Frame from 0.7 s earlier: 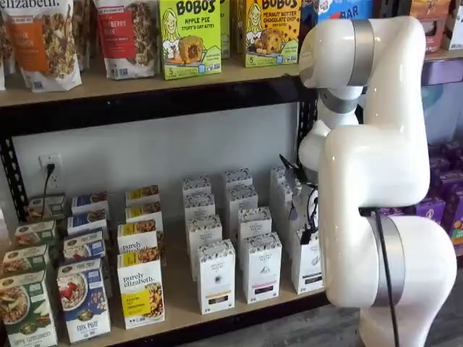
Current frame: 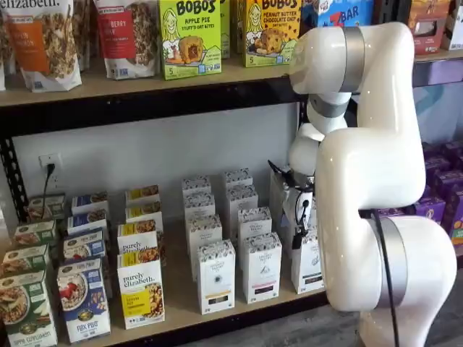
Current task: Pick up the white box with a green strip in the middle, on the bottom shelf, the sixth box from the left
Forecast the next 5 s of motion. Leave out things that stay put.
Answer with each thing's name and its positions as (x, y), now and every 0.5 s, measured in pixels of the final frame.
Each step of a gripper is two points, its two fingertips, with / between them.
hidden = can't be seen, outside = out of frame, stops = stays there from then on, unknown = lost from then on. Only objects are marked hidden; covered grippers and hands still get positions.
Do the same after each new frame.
robot gripper: (296, 249)/(289, 227) (299, 249)/(292, 228) (302, 250)/(295, 228) (304, 252)/(297, 230) (307, 255)/(300, 233) (310, 258)/(303, 237) (312, 260)/(304, 239) (312, 260)/(306, 243) stops

